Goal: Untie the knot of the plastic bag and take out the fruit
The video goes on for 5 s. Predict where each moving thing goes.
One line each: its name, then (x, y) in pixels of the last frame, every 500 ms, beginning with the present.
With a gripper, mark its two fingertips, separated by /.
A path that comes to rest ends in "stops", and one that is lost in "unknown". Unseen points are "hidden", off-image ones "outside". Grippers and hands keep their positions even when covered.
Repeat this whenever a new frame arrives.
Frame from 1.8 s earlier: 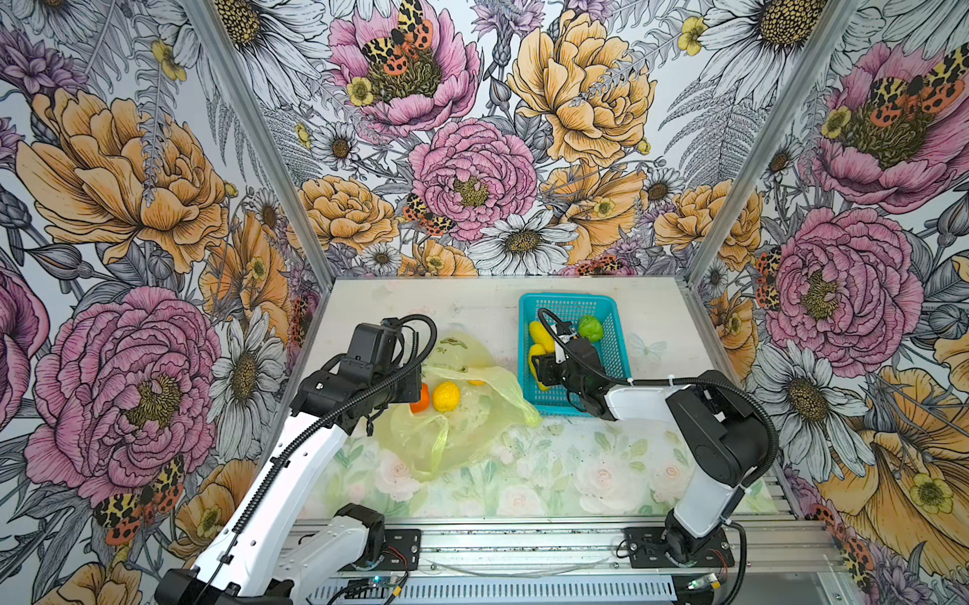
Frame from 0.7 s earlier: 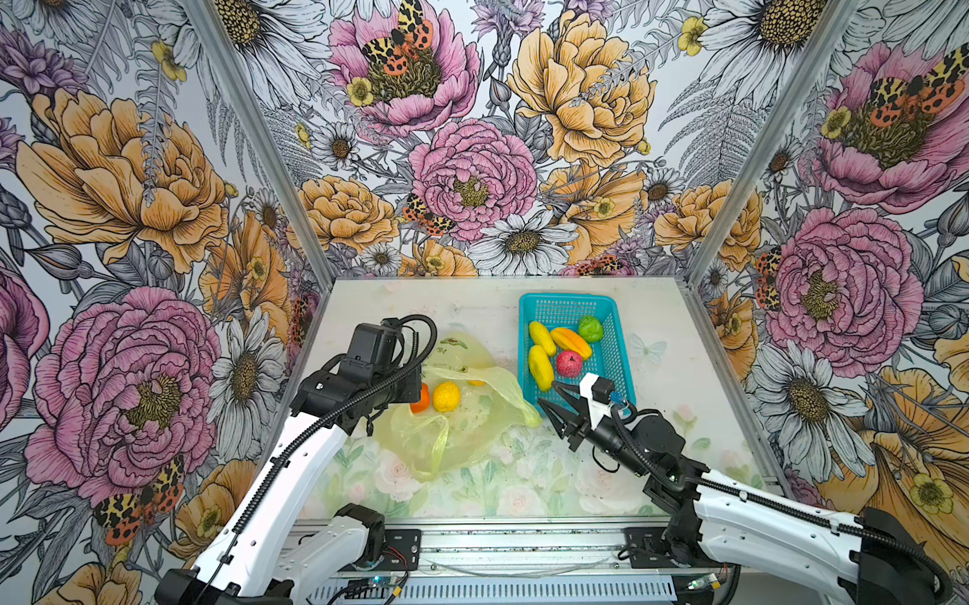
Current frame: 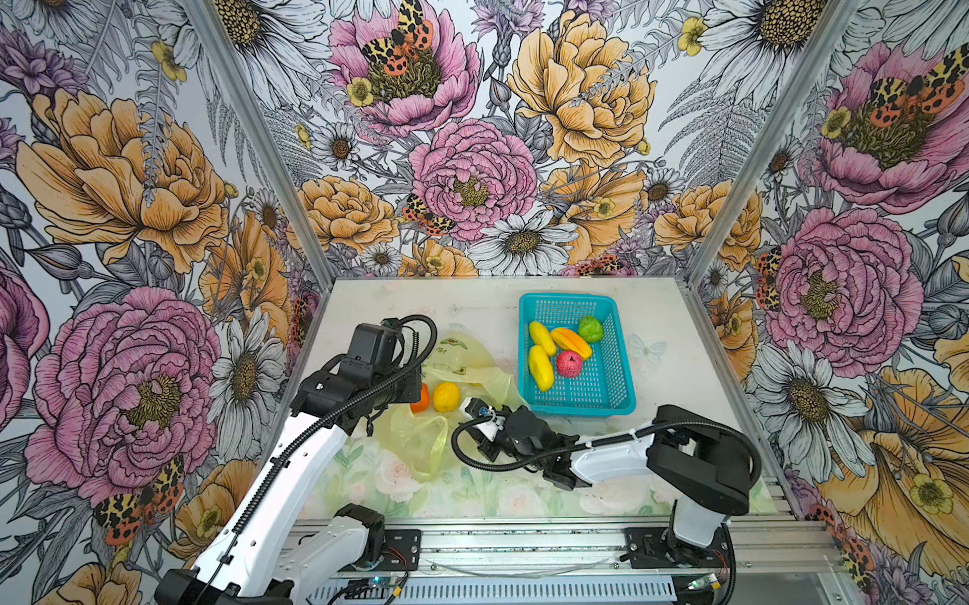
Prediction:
round yellow fruit: (447, 396) (445, 395) (436, 391) (442, 406) (457, 410) (501, 411) (570, 369) (593, 356) (597, 352) (593, 362) (592, 374)
robot's right gripper: (461, 422)/(469, 410) (439, 398)/(466, 379) (430, 394)/(447, 382) (435, 413)/(450, 399) (445, 417)/(459, 399) (481, 423)/(496, 401) (560, 367)/(581, 359) (573, 350)/(592, 351) (584, 354)/(602, 359) (581, 353)/(604, 359) (584, 349)/(609, 354)

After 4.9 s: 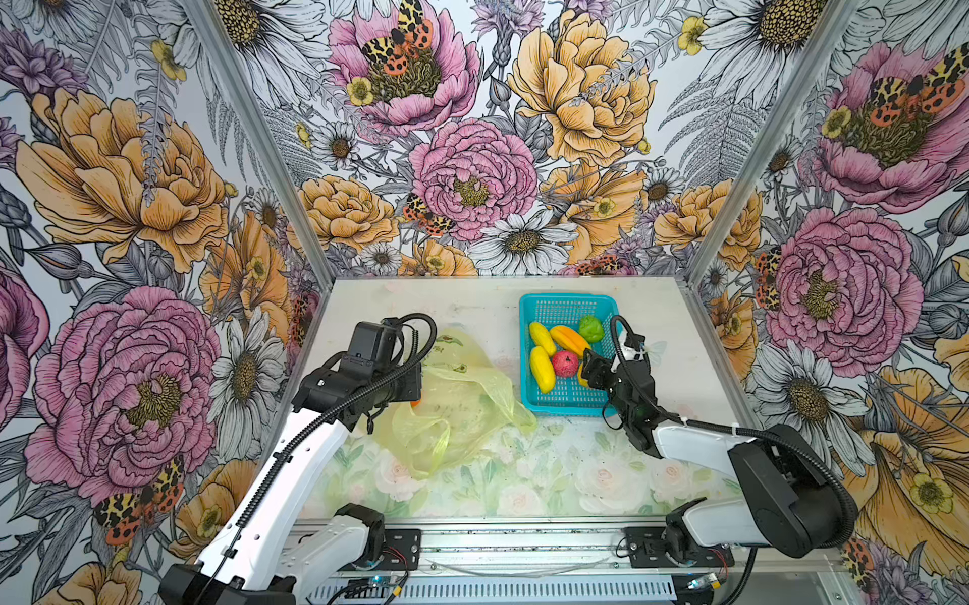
orange tangerine: (412, 396) (412, 396) hidden hidden hidden hidden (456, 398) (453, 398) (455, 400) (515, 382) (573, 364)
robot's left gripper: (414, 379)/(415, 379) (414, 379)/(415, 379) (414, 379)/(415, 379) (433, 370)/(434, 370) (441, 363)/(442, 363) (451, 369)/(452, 370) (440, 372)/(441, 373) (424, 368)/(425, 369) stops
robot's right gripper: (586, 351)/(611, 357) (550, 372)/(566, 363) (479, 430)/(484, 420) (445, 424)/(448, 420) (432, 422)/(454, 400) (414, 403)/(438, 385) (430, 403)/(441, 394) (442, 402)/(454, 391) (448, 409)/(461, 396) (488, 407)/(501, 392) (567, 362)/(583, 359)

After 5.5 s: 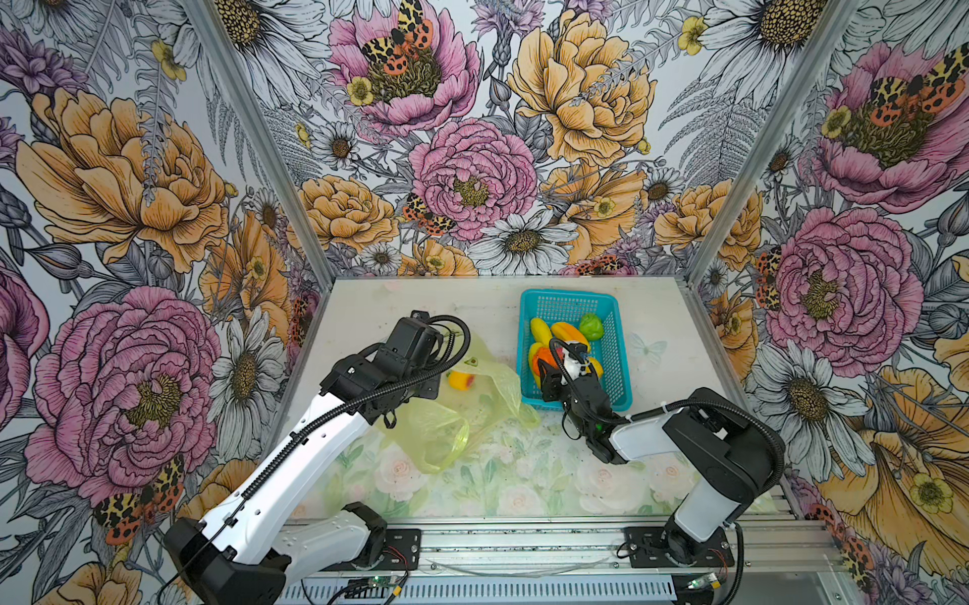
orange tangerine: (547, 363) (560, 358) (563, 355) (574, 383) (574, 384) (575, 385) (575, 386) (575, 386) (575, 386) (574, 380) (572, 375)
robot's right gripper: (542, 361)/(557, 359) (554, 358)/(569, 358) (559, 353)/(574, 354) (561, 356)/(585, 358) (561, 362)/(584, 360) (485, 422)/(494, 409) (450, 417)/(455, 411) (471, 389)/(478, 383) (457, 392)/(472, 382) (472, 378)/(497, 367) (473, 381)/(498, 370)

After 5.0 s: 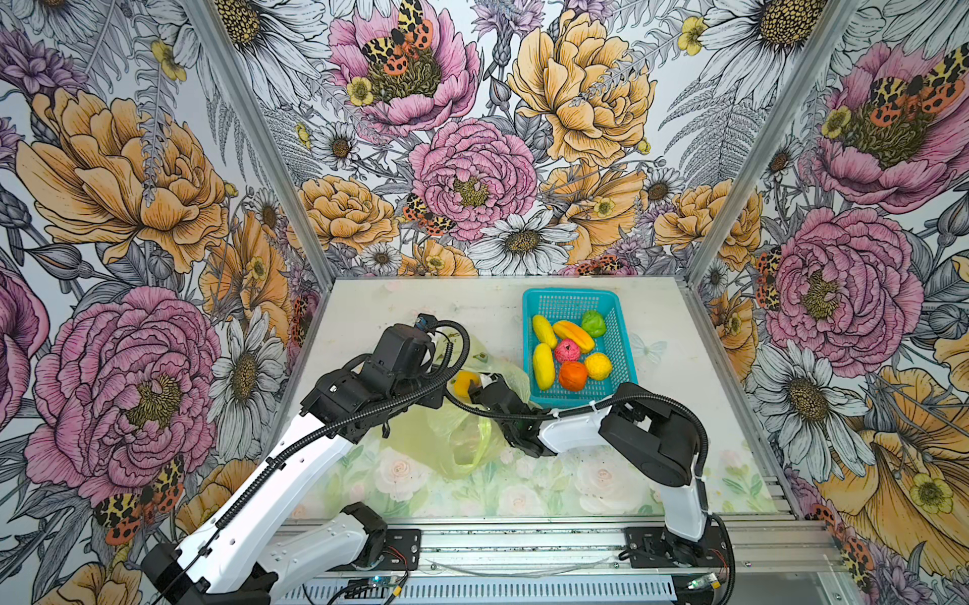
yellow-green plastic bag: (454, 408) (450, 409) (445, 410) (441, 411) (444, 405) (438, 401) (437, 398) (436, 396) (436, 396) (436, 398) (441, 354)
yellow-orange peach: (465, 384) hidden hidden hidden (465, 390) (489, 396) (544, 375) (575, 354) (592, 375) (597, 387) (596, 390)
robot's left gripper: (439, 375)/(440, 375) (447, 380)/(448, 380) (449, 381)/(450, 381) (449, 381)/(450, 382) (437, 374)/(438, 375) (417, 369)/(418, 369) (412, 369)/(413, 369) (412, 369)/(413, 369) (415, 370)/(416, 370) (415, 369)/(416, 369) (424, 290)/(425, 290)
robot's right gripper: (473, 381)/(498, 370) (451, 384)/(479, 371) (438, 389)/(466, 371) (438, 379)/(451, 372) (454, 393)/(469, 383) (479, 401)/(493, 386) (556, 362)/(574, 356) (556, 359)/(572, 356) (577, 362)/(595, 363) (587, 374)/(604, 375) (586, 370)/(613, 373)

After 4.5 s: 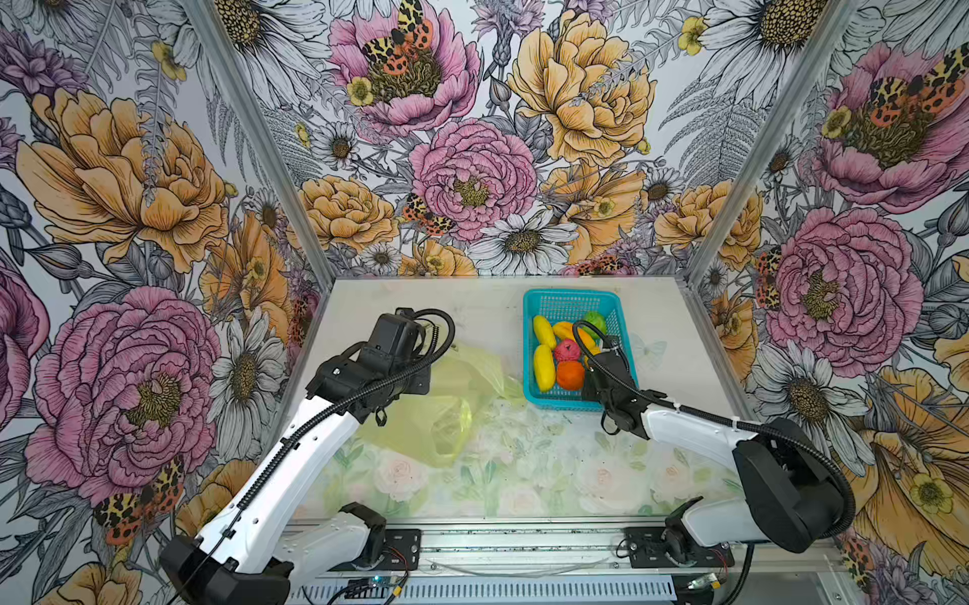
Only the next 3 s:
yellow-green plastic bag: (436, 398) (441, 354) (448, 322) (465, 336) stops
robot's left gripper: (415, 369)/(416, 369) (424, 290)/(425, 290) (448, 269)/(449, 269) (447, 311)/(465, 307) (379, 323)/(419, 310) (302, 390)/(340, 362) (333, 370)/(370, 354)
robot's right gripper: (587, 374)/(604, 375) (586, 370)/(613, 373) (596, 363)/(623, 368) (607, 348)/(644, 359) (647, 305)/(686, 322) (682, 369)/(725, 390) (668, 356)/(707, 373)

